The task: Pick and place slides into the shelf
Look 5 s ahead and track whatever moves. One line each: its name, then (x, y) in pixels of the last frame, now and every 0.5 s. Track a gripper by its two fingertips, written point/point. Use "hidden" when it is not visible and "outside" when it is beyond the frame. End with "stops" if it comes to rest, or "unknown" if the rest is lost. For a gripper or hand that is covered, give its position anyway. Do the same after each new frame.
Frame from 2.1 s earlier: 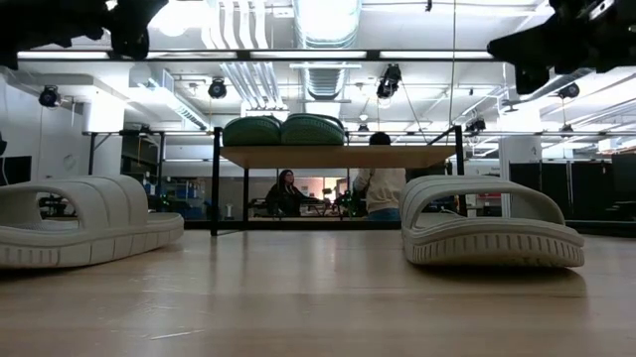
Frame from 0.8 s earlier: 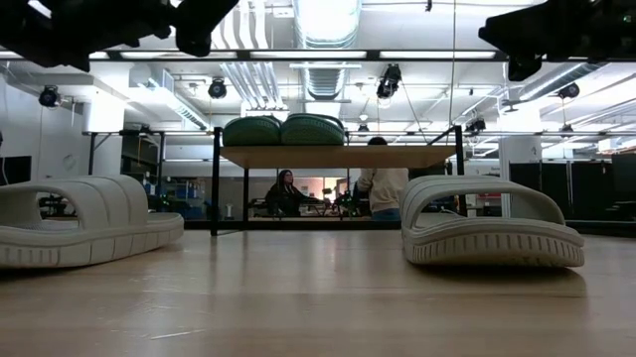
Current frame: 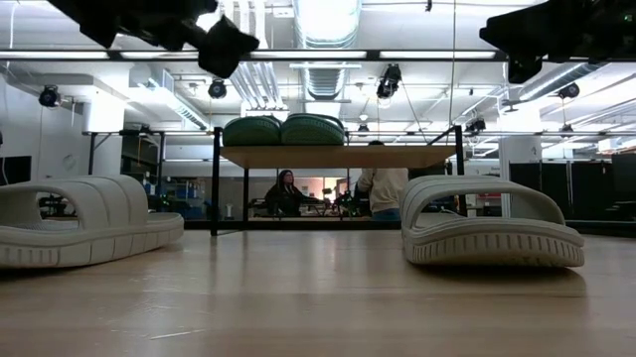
beige slide sandal: (75, 223) (75, 223) (75, 223) (72, 227) (50, 225) (50, 225) (51, 225) (53, 224) (85, 176) (189, 40) (296, 12)
robot's left gripper: (264, 34)/(235, 7) (222, 103)/(192, 69) (159, 169)/(130, 136) (119, 229)/(88, 194) (118, 189)/(79, 143) (97, 197)/(61, 145) (70, 221)/(26, 169) (61, 182)/(59, 180) (90, 129)/(90, 129) (195, 6)/(195, 5) outside
robot's right gripper: (484, 26)/(479, 33) (484, 32)/(479, 38) (484, 31)/(479, 37) (484, 31)/(479, 37) (484, 32)/(479, 37) (484, 32)/(480, 36) (483, 32)/(480, 36) (483, 33)/(479, 37) (483, 33)/(479, 37) (483, 26)/(478, 32) (458, 7)/(454, 20)

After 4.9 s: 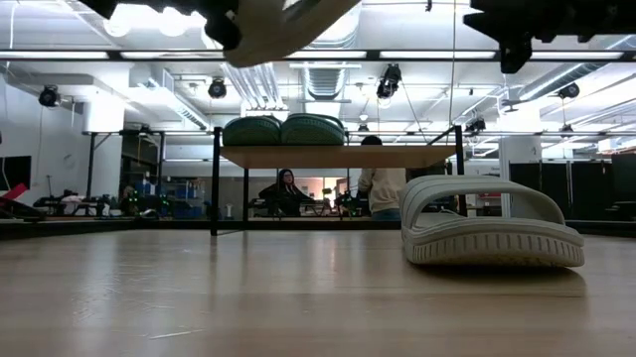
beige slide sandal: (293, 12) (307, 12) (320, 14) (327, 15) (325, 11) (323, 5) (318, 0) (326, 2) (363, 13) (399, 24) (416, 16)
robot's right gripper: (469, 6)/(463, 18) outside/(425, 6) outside outside outside outside outside outside outside outside outside

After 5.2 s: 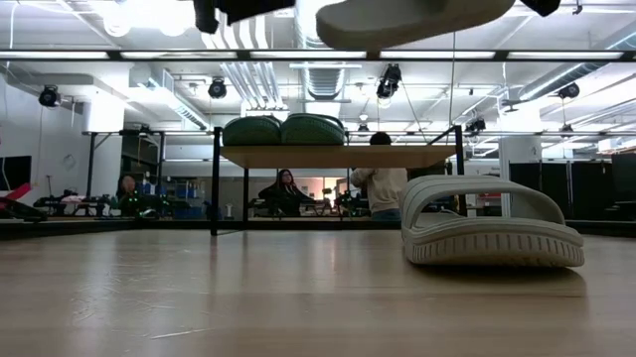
beige slide sandal: (417, 8) (415, 10) (403, 0) (403, 0) (399, 0) (394, 0) (388, 0) (383, 0) (376, 3) (367, 12) (390, 26)
robot's left gripper: outside outside/(292, 30) outside/(314, 27) outside/(322, 35) outside/(320, 34) outside/(326, 30) (336, 2)/(336, 34) (338, 6)/(338, 12) (318, 19)/(319, 25) (312, 22)/(314, 26) (348, 37)/(350, 41)

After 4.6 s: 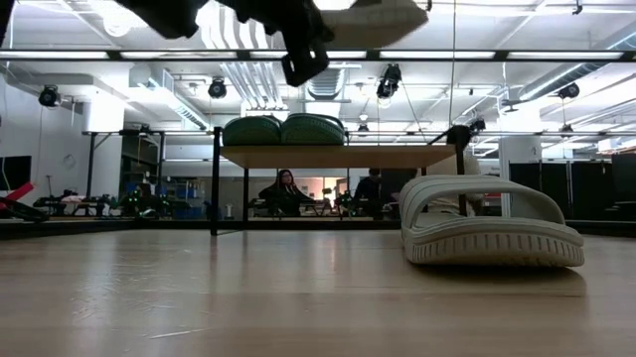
beige slide sandal: (366, 14) (396, 29) (396, 28) (396, 28) (397, 27) (399, 26) (402, 37) (405, 49) (407, 54) stops
robot's left gripper: (316, 28)/(318, 32) (349, 29)/(351, 33) (349, 25)/(352, 28) (349, 26)/(351, 29) (348, 26)/(350, 29) (351, 22)/(353, 26) (348, 28)/(350, 32) (355, 46)/(356, 50) (356, 48)/(356, 52) (356, 52)/(356, 56) (357, 53)/(357, 57)
robot's right gripper: outside outside outside outside outside outside outside outside outside (408, 28)/(413, 18) (403, 53)/(407, 41)

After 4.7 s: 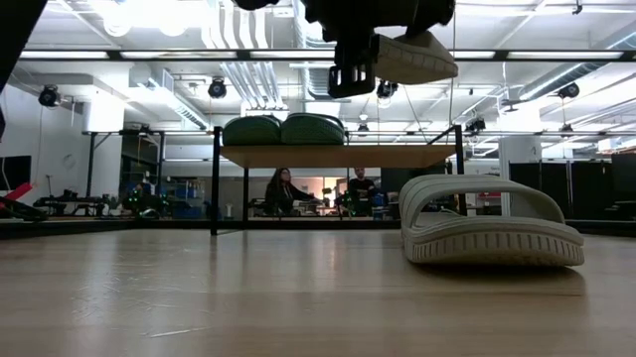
beige slide sandal: (406, 57) (407, 59) (407, 62) (407, 64) (409, 63) (408, 66) (408, 69) (411, 65) (420, 49) (428, 33) (427, 17)
robot's left gripper: (357, 52)/(357, 56) (357, 53)/(357, 57) (357, 53)/(357, 57) (357, 53)/(357, 57) (357, 51)/(358, 55) (356, 52)/(357, 56) (357, 51)/(357, 55) (361, 47)/(362, 57) (352, 40)/(358, 75) (347, 8)/(365, 26) outside
robot's right gripper: (407, 39)/(411, 28) (404, 49)/(408, 36) (406, 56)/(409, 47) (410, 53)/(410, 52) (411, 50)/(412, 50) (407, 59)/(409, 51) (409, 60)/(409, 57) (411, 57)/(411, 57) (418, 46)/(418, 46) (441, 22)/(441, 22) (421, 8)/(421, 8)

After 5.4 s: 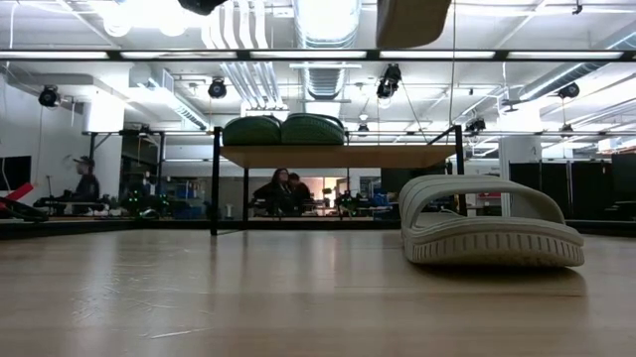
beige slide sandal: (414, 2) (402, 47) (399, 91) (406, 119) (408, 124) (401, 129) (399, 134) (406, 131) (415, 127) stops
robot's left gripper: outside outside outside outside outside outside outside outside outside outside (255, 6)/outside
robot's right gripper: outside (385, 38)/(385, 38) (386, 85)/(386, 85) (392, 112)/(392, 112) (396, 116)/(396, 116) (394, 119)/(394, 119) (385, 122)/(385, 122) (394, 125)/(394, 125) (401, 116)/(401, 116) (397, 115)/(397, 115) (396, 116)/(396, 116)

